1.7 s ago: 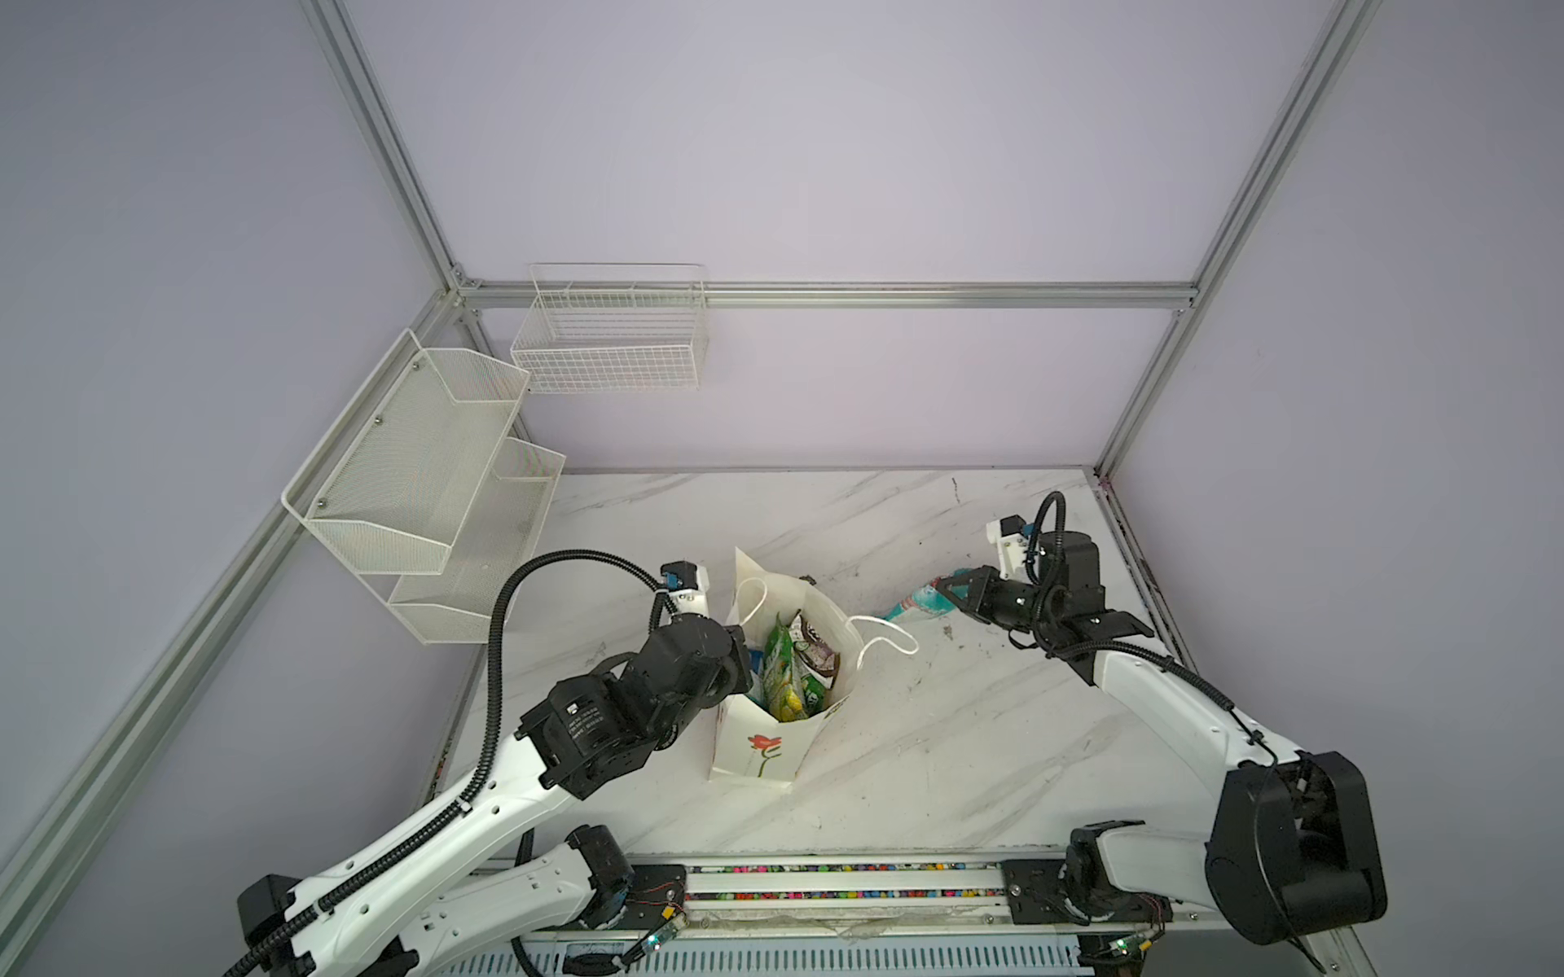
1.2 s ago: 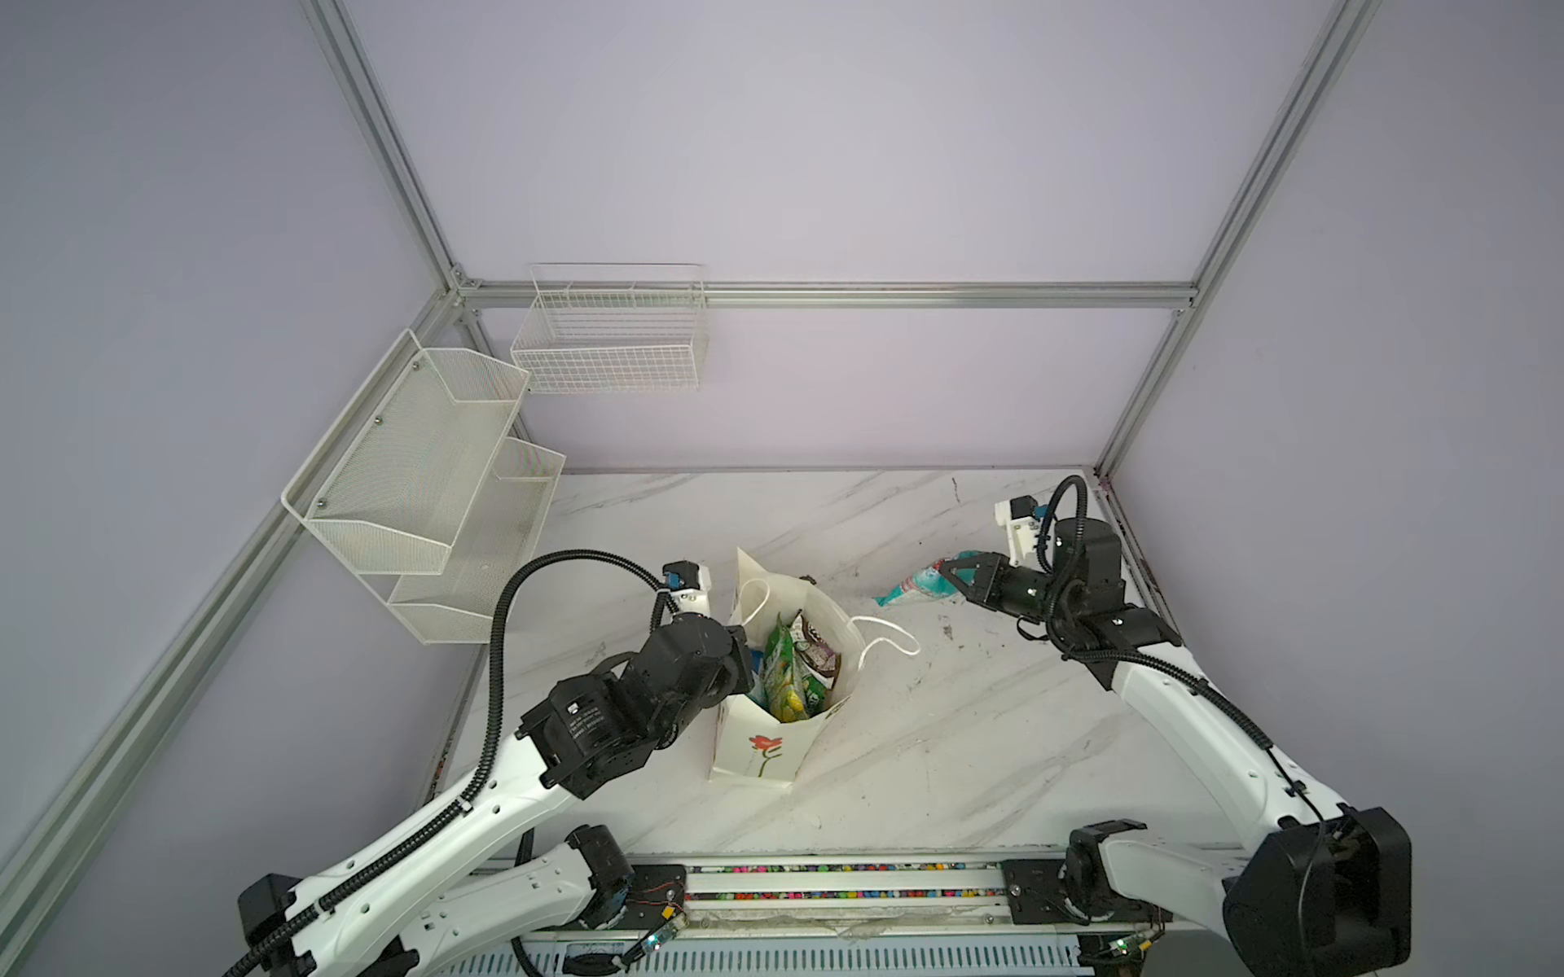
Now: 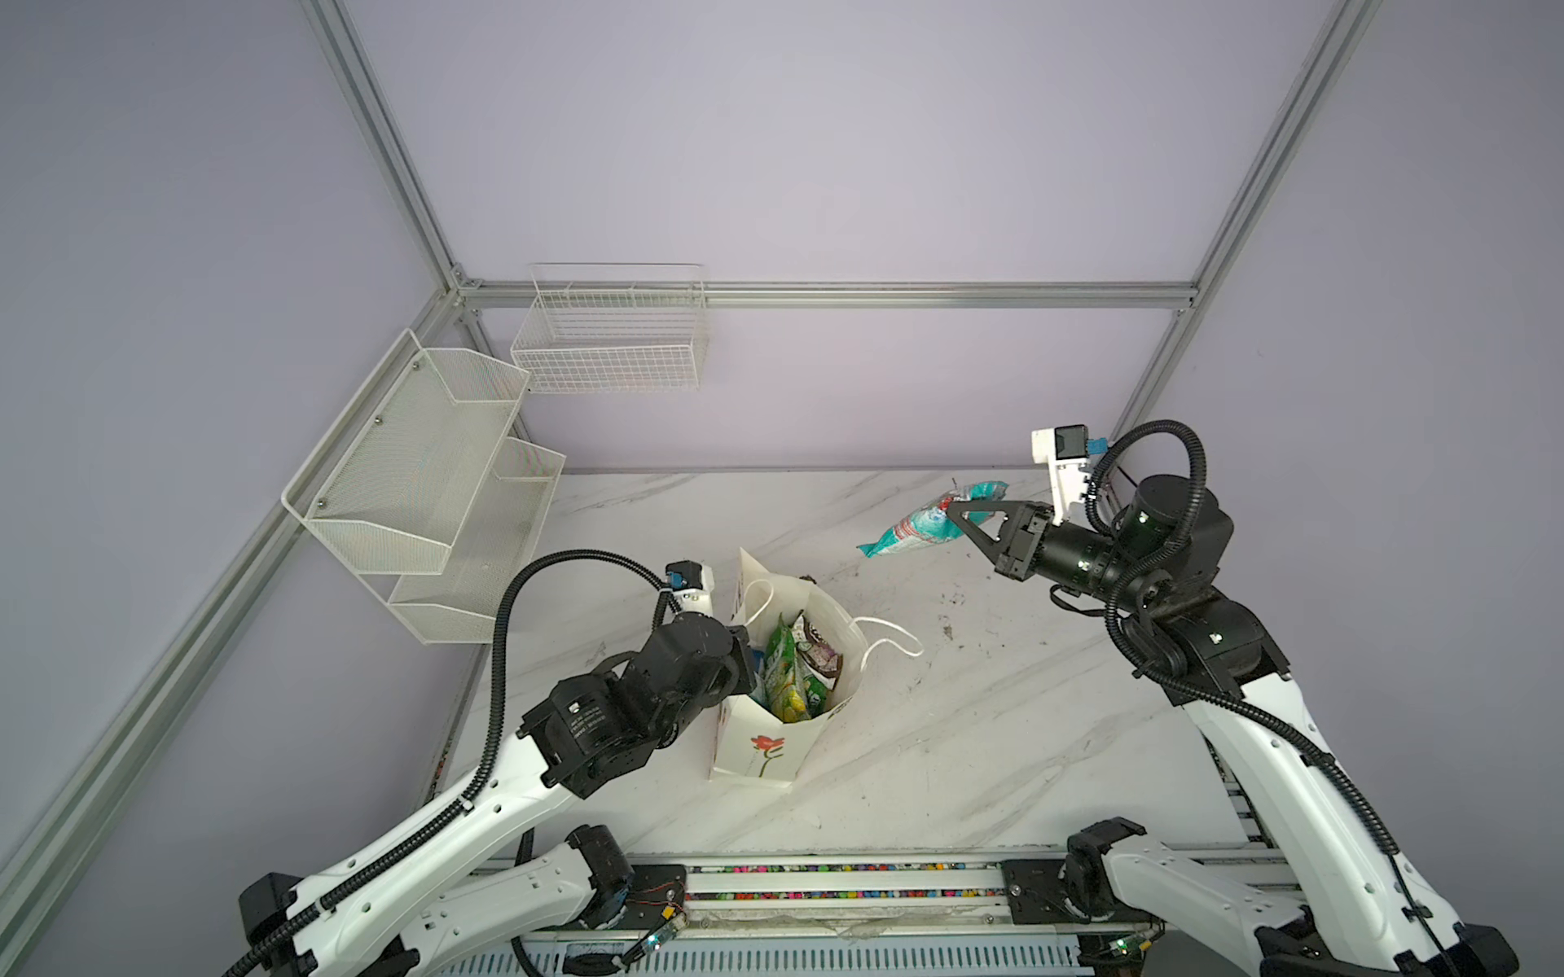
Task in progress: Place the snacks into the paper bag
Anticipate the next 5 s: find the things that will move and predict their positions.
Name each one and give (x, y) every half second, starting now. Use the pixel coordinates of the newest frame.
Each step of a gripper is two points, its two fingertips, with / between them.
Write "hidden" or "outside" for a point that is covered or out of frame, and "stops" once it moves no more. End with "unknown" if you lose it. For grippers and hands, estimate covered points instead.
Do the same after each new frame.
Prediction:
teal snack packet: (934, 520) (918, 525) (889, 537) (824, 584) (780, 634) (774, 650) (785, 637) (796, 623) (799, 614) (792, 611) (784, 612)
robot's right gripper: (948, 510)/(949, 510) (939, 509)/(940, 508) (904, 522)/(904, 522) (840, 572)/(841, 570) (779, 633)/(780, 631) (767, 651)/(768, 649) (782, 629)/(783, 627) (801, 609)/(802, 608) (803, 595)/(805, 593) (791, 595)/(793, 594) (780, 594)/(782, 593)

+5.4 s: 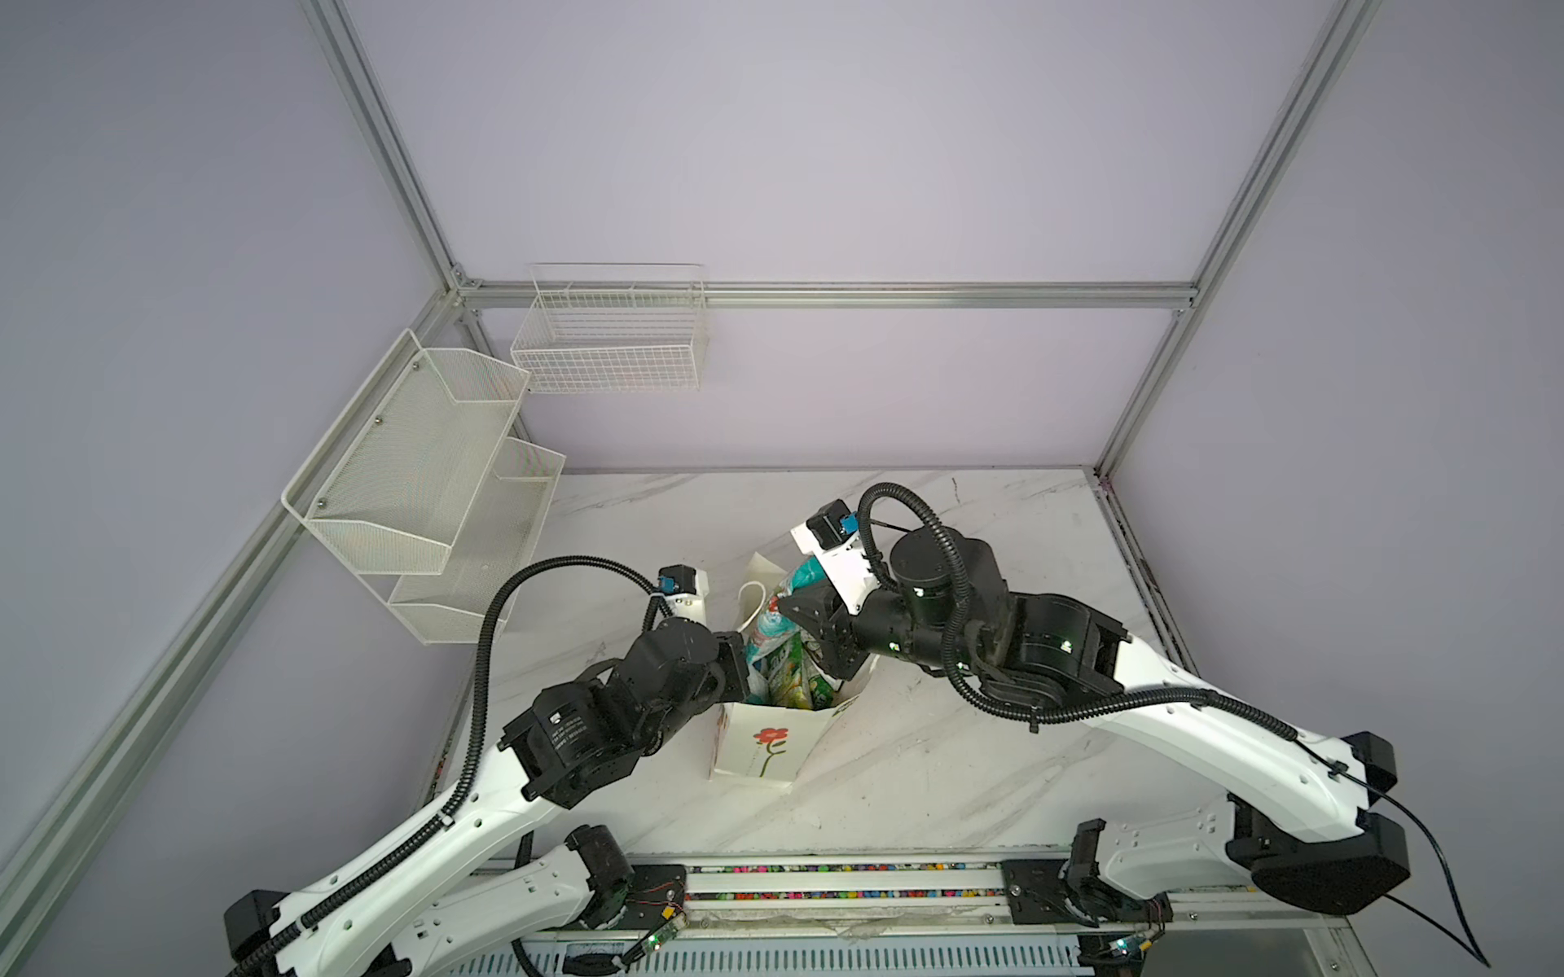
robot's right gripper: (778, 606)/(780, 604) (778, 614)/(779, 612) (777, 622)/(779, 620) (775, 626)/(777, 624) (773, 631)/(775, 629) (767, 643)/(768, 641) (766, 642)/(768, 640) (776, 632)/(777, 630) (785, 620)/(786, 618) stops

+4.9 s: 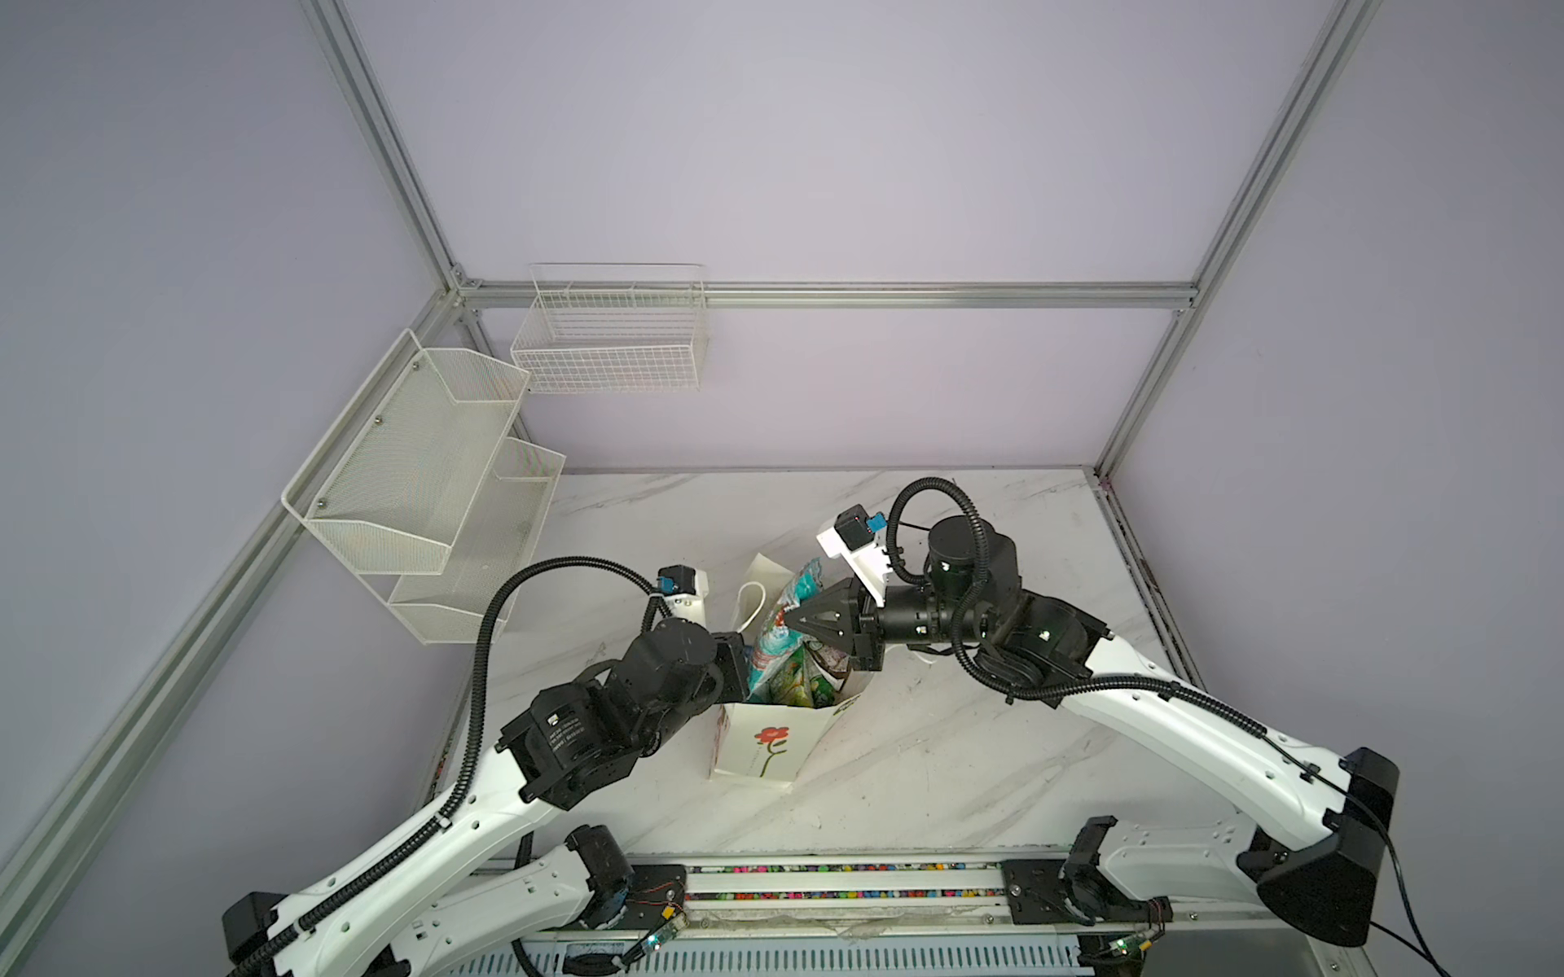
teal snack packet: (785, 628) (782, 630) (776, 661) (775, 667) (775, 667) (775, 667) (777, 667) (799, 664) (811, 652) (825, 633) (830, 610)
white paper bag with red flower: (789, 672) (789, 672) (789, 672) (789, 672) (789, 672) (789, 672) (795, 668) (814, 664) (824, 650) (833, 627) (837, 610)
robot's left gripper: (740, 639)/(742, 639) (739, 640)/(741, 639) (739, 640)/(741, 639) (739, 640)/(741, 639) (739, 640)/(741, 639) (740, 640)/(742, 639) (742, 639)/(743, 639) (763, 633)/(765, 633) (782, 620)/(784, 620) (800, 598)/(801, 598) (801, 576)/(803, 576)
robot's right gripper: (786, 619)/(787, 617) (786, 623)/(786, 621) (780, 635)/(789, 604) (812, 597)/(838, 569) (859, 604)/(899, 587) (876, 647)/(908, 635) (883, 636)/(885, 635) (872, 603)/(875, 602) (873, 585)/(875, 584) (874, 564)/(877, 563) (878, 536)/(881, 535)

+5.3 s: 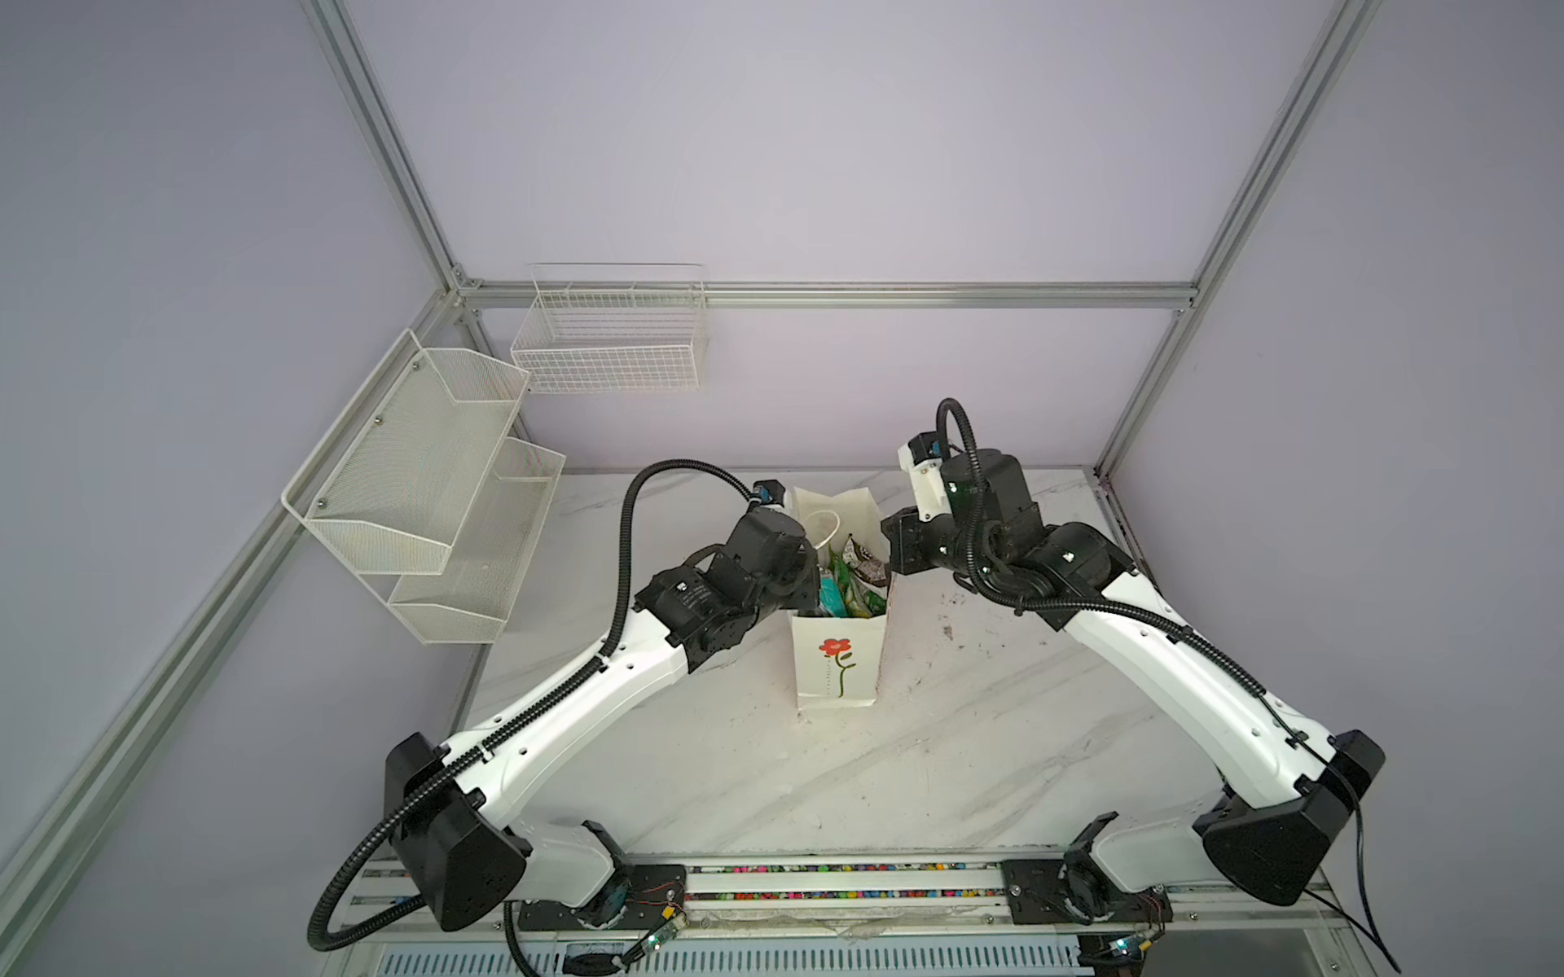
robot's left gripper: (803, 564)/(804, 564) (810, 546)/(812, 546) (798, 537)/(830, 534) (787, 521)/(840, 516) (774, 511)/(837, 505) (764, 509)/(831, 504) (731, 499)/(803, 495) (692, 511)/(768, 509) (659, 530)/(738, 530) (621, 564)/(701, 560) (608, 594)/(687, 593)
robot's right gripper: (882, 525)/(884, 525) (890, 510)/(893, 510) (869, 502)/(903, 497) (870, 499)/(914, 493) (888, 503)/(950, 497) (909, 492)/(974, 487) (938, 491)/(1006, 488) (958, 505)/(1029, 502) (1004, 522)/(1074, 520) (1011, 554)/(1082, 553) (1022, 579)/(1094, 582)

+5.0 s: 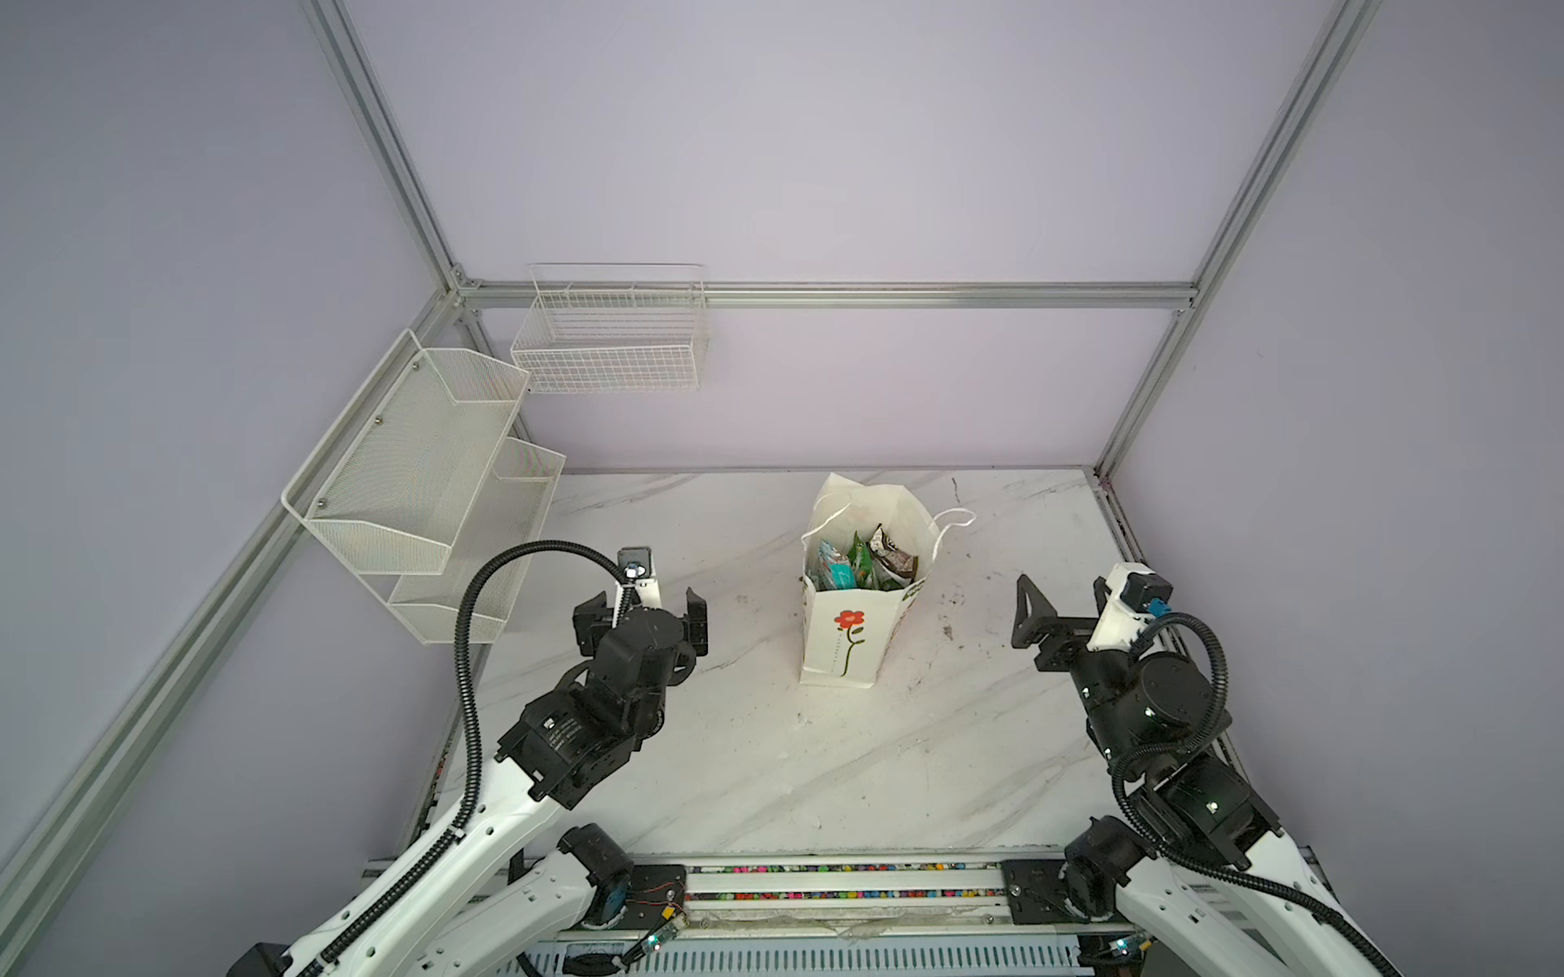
robot's left gripper: (609, 593)/(687, 591) (601, 617)/(678, 616) (596, 635)/(671, 634) (576, 655)/(652, 647) (572, 663)/(647, 652) (583, 669)/(655, 661) (584, 666)/(655, 655) (579, 663)/(650, 649) (576, 659)/(646, 643) (571, 648)/(638, 627) (574, 633)/(638, 612)
robot's right gripper: (1021, 578)/(1093, 580) (1020, 604)/(1091, 606) (1024, 611)/(1095, 616) (1024, 623)/(1094, 633) (1024, 626)/(1094, 640) (1029, 623)/(1098, 640) (1031, 619)/(1100, 638) (1025, 612)/(1094, 631) (1026, 606)/(1094, 626) (1027, 600)/(1093, 619) (1007, 603)/(1069, 616)

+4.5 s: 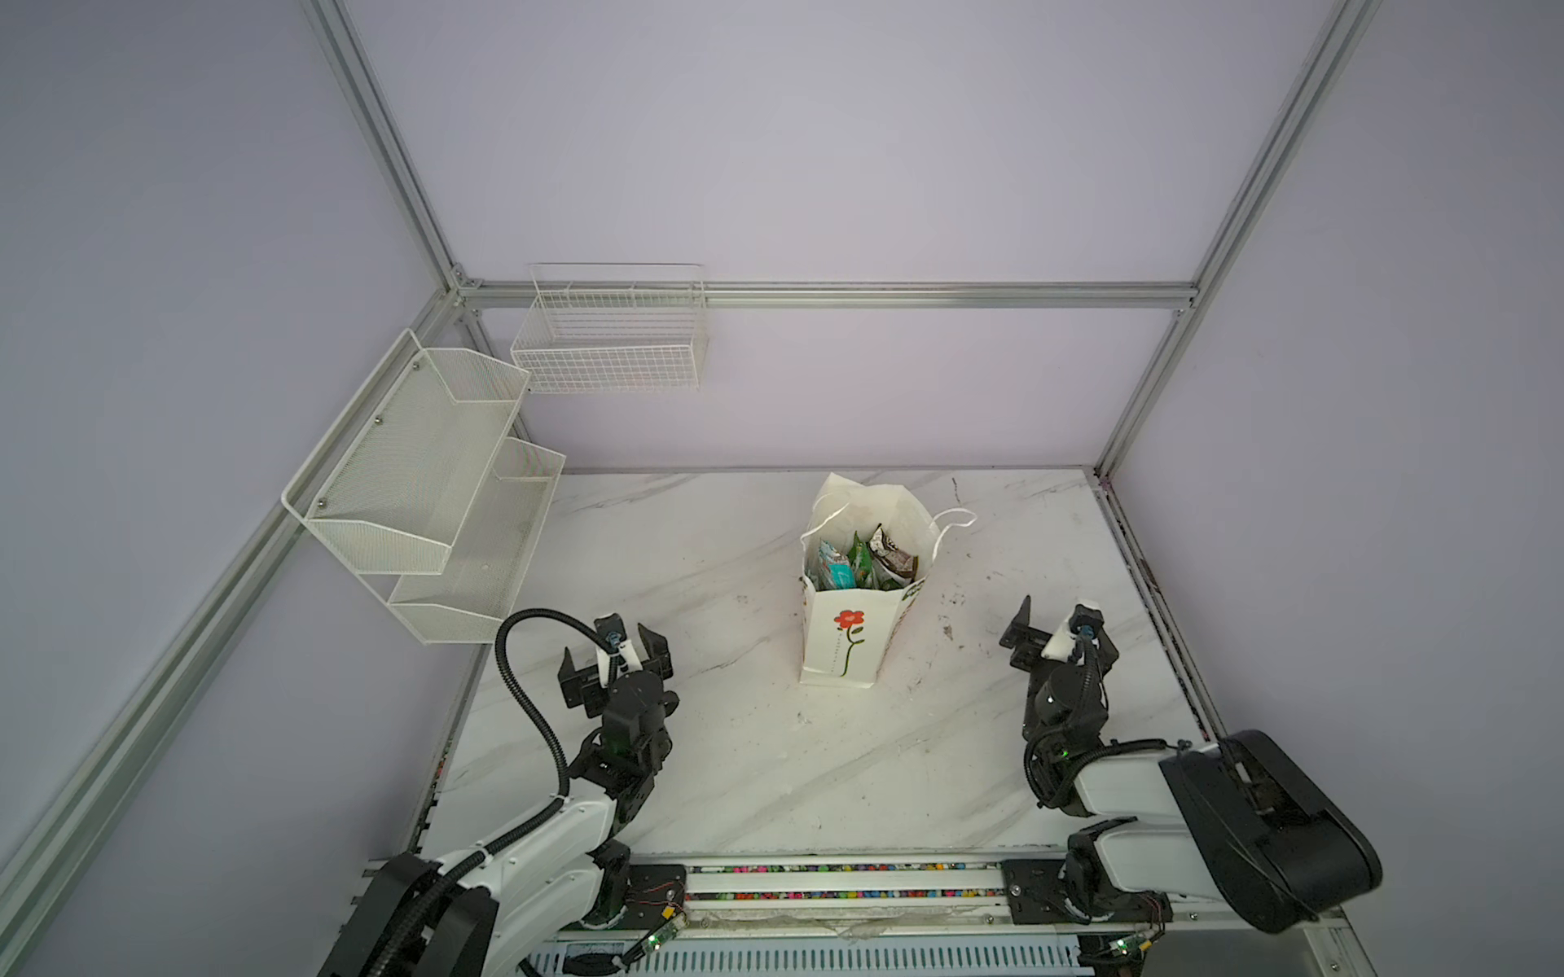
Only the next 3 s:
robot's left gripper: (570, 647)/(637, 626) (575, 632)/(639, 612) (571, 623)/(636, 604) (583, 620)/(647, 609) stops
robot's right gripper: (1026, 599)/(1091, 618) (1006, 603)/(1069, 616) (994, 601)/(1054, 609) (1002, 594)/(1062, 605) (1014, 551)/(1072, 566) stops

